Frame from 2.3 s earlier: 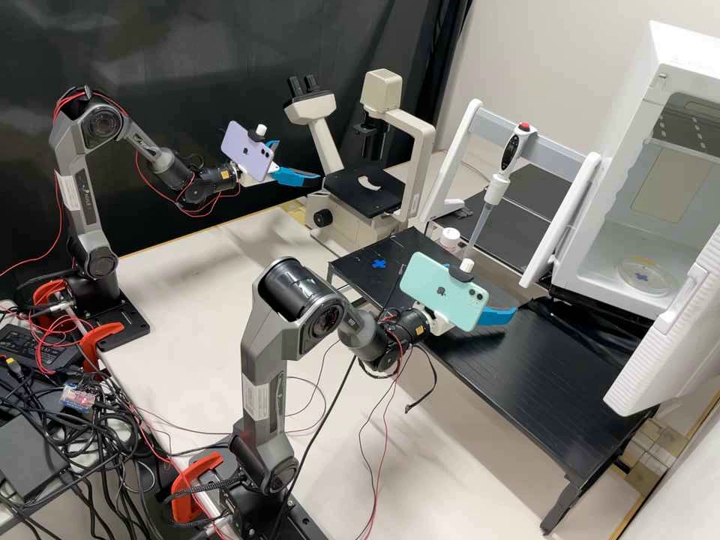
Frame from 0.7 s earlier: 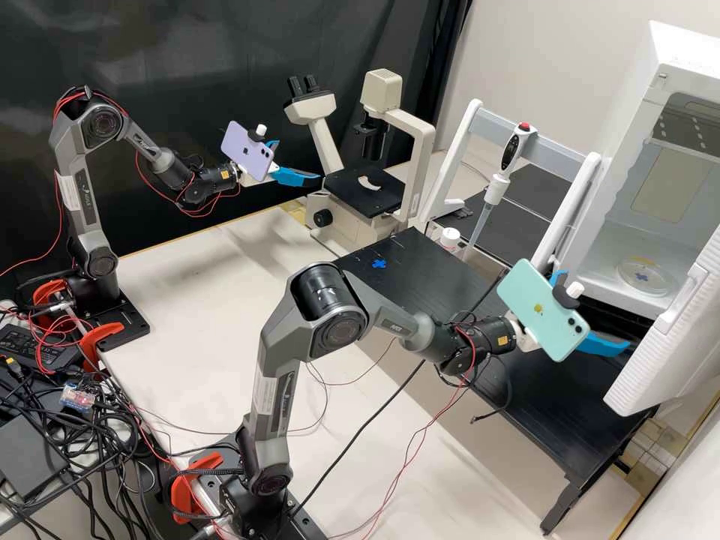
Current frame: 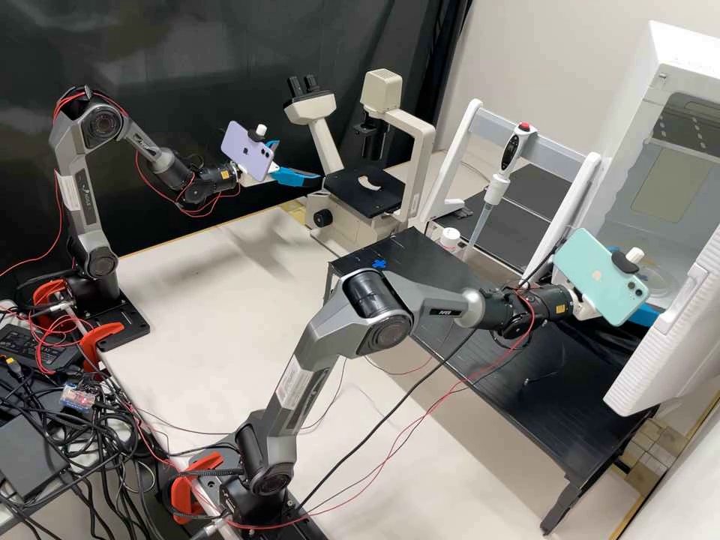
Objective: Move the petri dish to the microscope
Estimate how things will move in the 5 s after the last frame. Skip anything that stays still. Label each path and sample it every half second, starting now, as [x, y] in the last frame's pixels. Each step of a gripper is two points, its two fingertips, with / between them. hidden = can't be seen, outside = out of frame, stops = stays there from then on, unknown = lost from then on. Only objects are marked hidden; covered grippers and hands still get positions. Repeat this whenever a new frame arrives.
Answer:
clear petri dish: [646, 277] [646, 277] [646, 277] [646, 277] [646, 277] [645, 276] [641, 274] [638, 273] [641, 280] [642, 289] [613, 289]
robot's right gripper: [676, 315]/[626, 257] [673, 302]/[622, 249] [661, 302]/[608, 257] [669, 302]/[616, 258] [675, 300]/[621, 257] [653, 285]/[615, 255] [652, 286]/[613, 257] [653, 290]/[615, 261] [653, 295]/[615, 264] [669, 311]/[631, 275] [641, 309]/[602, 272]

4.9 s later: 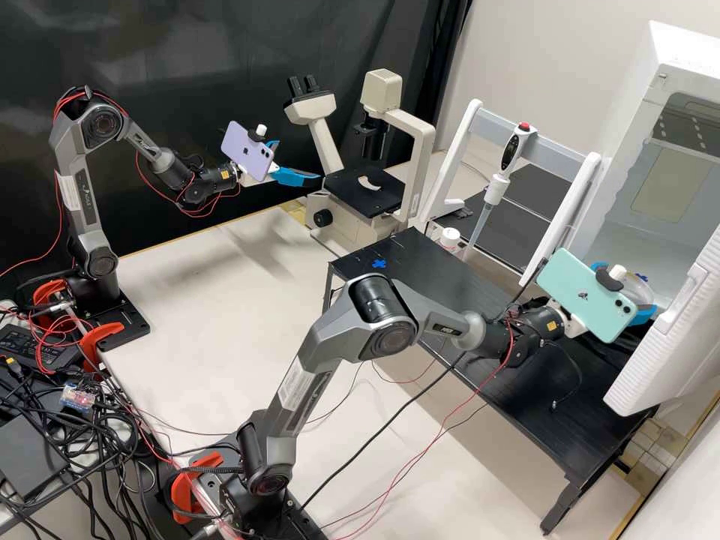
clear petri dish: [627, 293] [557, 275] [494, 250] [435, 221] [377, 192] hidden hidden hidden hidden hidden hidden
robot's right gripper: [652, 309]/[612, 272] [599, 304]/[559, 266] [499, 257]/[456, 232] [430, 213]/[386, 201] [398, 192]/[356, 188] [376, 186]/[335, 183] [378, 189]/[340, 184] [393, 188]/[356, 180] [393, 190]/[357, 183] [393, 194]/[357, 185] [391, 198]/[355, 189]

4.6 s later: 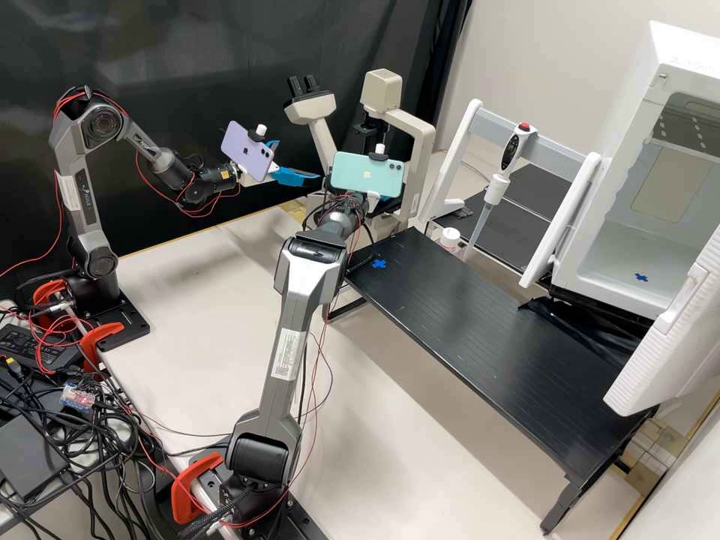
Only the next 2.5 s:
robot's right gripper: [392, 195]/[357, 186] [396, 200]/[348, 188] [385, 202]/[332, 192] [378, 202]/[324, 194] [388, 209]/[331, 201] [388, 228]/[326, 220]

